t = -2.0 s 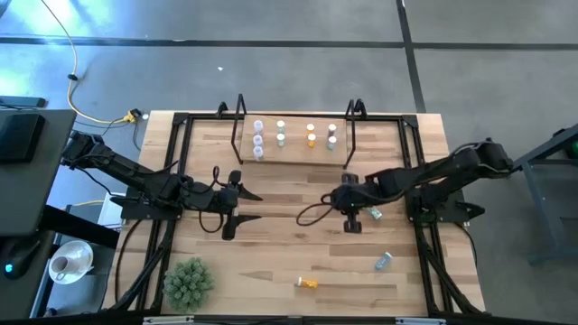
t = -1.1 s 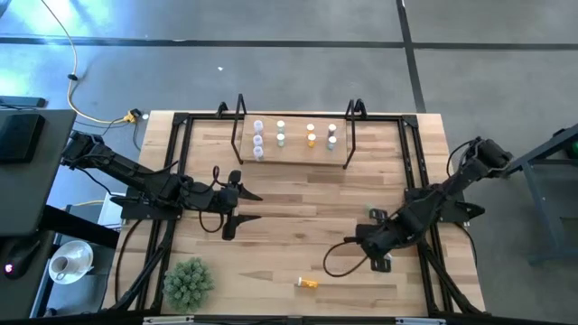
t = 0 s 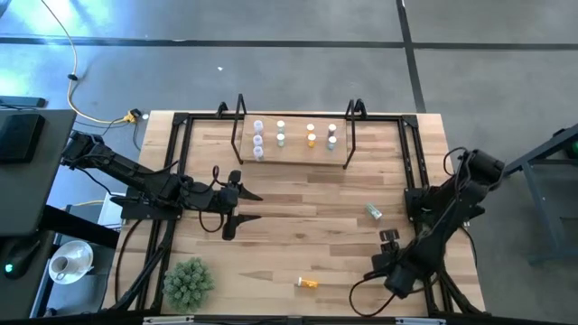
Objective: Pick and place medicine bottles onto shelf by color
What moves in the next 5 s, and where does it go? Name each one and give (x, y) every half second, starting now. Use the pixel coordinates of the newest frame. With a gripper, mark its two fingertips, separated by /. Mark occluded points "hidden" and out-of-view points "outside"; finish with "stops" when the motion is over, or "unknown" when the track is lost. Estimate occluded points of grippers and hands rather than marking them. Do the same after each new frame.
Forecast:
blue medicine bottle with white cap: hidden hidden hidden hidden hidden (296, 240) (293, 228) stops
robot's left gripper: (263, 201)/(262, 216) (263, 201)/(262, 216) (263, 201)/(262, 216) (263, 201)/(262, 216) (263, 201)/(262, 217) (267, 205)/(264, 221) (275, 215)/(273, 228) (287, 226)/(286, 235) (294, 232)/(292, 238) (297, 224)/(295, 231) (297, 226)/(296, 229)
robot's right gripper: (385, 267)/(383, 256) (383, 271)/(379, 261) (382, 270)/(380, 264) (352, 264)/(352, 259) (313, 251)/(314, 247) (288, 239)/(289, 236) (285, 224)/(287, 224) stops

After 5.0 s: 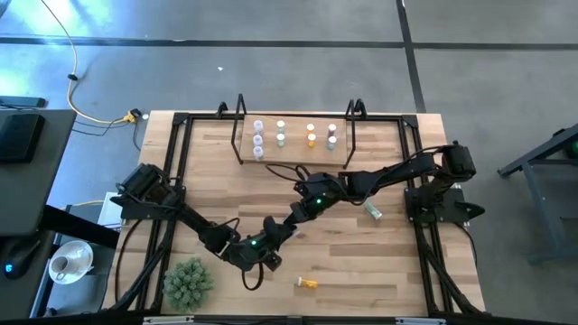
blue medicine bottle with white cap: (293, 227) (294, 228) (297, 220) (301, 213) (308, 207) (308, 201) (308, 200) (309, 198) stops
robot's left gripper: (297, 226)/(296, 229) (297, 228)/(296, 231) (297, 226)/(296, 230) (305, 207)/(306, 212) (315, 204)/(316, 210) (314, 195)/(315, 201) (314, 195)/(315, 200) (313, 193)/(315, 199) stops
robot's right gripper: (285, 225)/(287, 224) (285, 226)/(288, 224) (284, 200)/(286, 196) (312, 197)/(311, 187) (319, 205)/(322, 195) (319, 195)/(325, 187) (314, 199)/(320, 191) (311, 200)/(316, 192) stops

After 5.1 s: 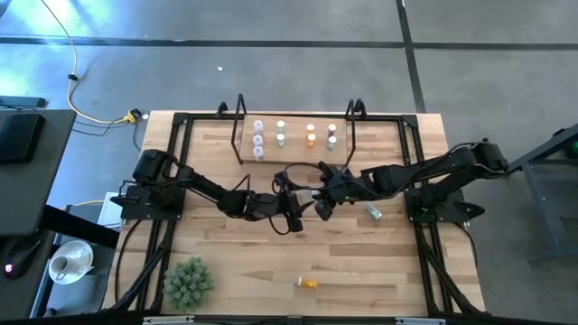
blue medicine bottle with white cap: (309, 195) (320, 182) (329, 154) (322, 159) (322, 159) (323, 155) (324, 153) hidden hidden hidden hidden
robot's left gripper: (311, 188)/(314, 201) (299, 183)/(303, 198) (296, 196)/(297, 213) (290, 208)/(289, 223) stops
robot's right gripper: (313, 196)/(316, 191) (320, 186)/(324, 181) (329, 152)/(333, 147) (323, 162)/(324, 157) (323, 162)/(324, 156) (325, 157)/(326, 152) (323, 157)/(325, 152) (323, 155)/(324, 150) (323, 155)/(326, 148) (322, 153)/(324, 146) (315, 155)/(316, 147)

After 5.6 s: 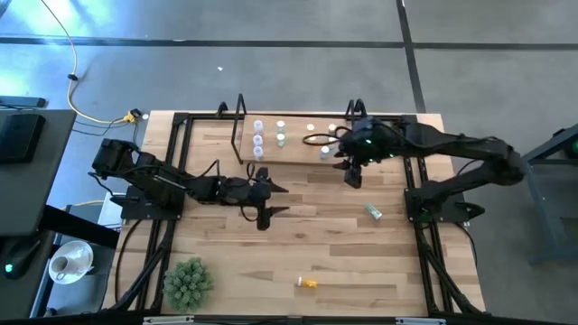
robot's left gripper: (289, 193)/(290, 208) (291, 167)/(295, 181) (301, 148)/(305, 163) (314, 149)/(319, 162) (316, 145)/(319, 153) (315, 146)/(315, 148) (315, 150)/(315, 150) (317, 148)/(317, 148) (316, 139)/(316, 139) (314, 151)/(314, 151) (319, 153)/(319, 153)

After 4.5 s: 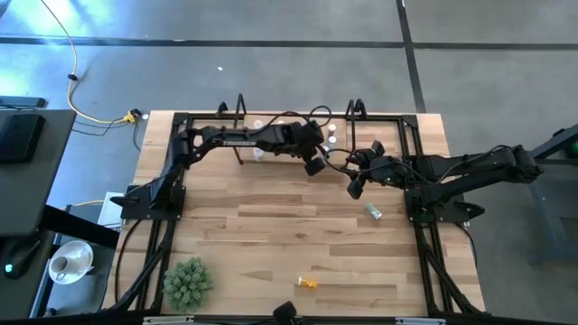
robot's left gripper: (314, 151)/(314, 151) (319, 153)/(319, 153) (319, 152)/(319, 152) (320, 153)/(320, 153) (320, 154)/(320, 154) (325, 154)/(325, 154) (324, 157)/(324, 157) (326, 157)/(326, 157) (325, 161)/(325, 161) (324, 166)/(324, 166) (314, 186)/(314, 186)
robot's right gripper: (340, 168)/(345, 160) (340, 168)/(345, 161) (341, 168)/(345, 161) (341, 168)/(345, 161) (341, 168)/(345, 161) (341, 168)/(345, 161) (341, 169)/(346, 161) (341, 169)/(346, 161) (341, 170)/(346, 162) (341, 172)/(345, 164) (338, 181)/(341, 173)

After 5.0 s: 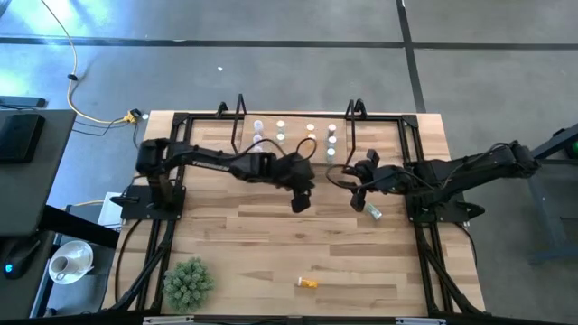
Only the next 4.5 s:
robot's left gripper: (314, 186)/(314, 186) (299, 200)/(299, 200) (281, 197)/(281, 197) (274, 196)/(274, 196) (275, 197)/(275, 197) (276, 198)/(276, 201) stops
robot's right gripper: (338, 181)/(341, 173) (333, 197)/(335, 188) (327, 216)/(327, 206) (314, 244)/(313, 233) (312, 272)/(311, 262) (306, 285)/(304, 275) (303, 289)/(301, 279) (311, 281)/(309, 270) (312, 289)/(311, 276) (313, 289)/(312, 276)

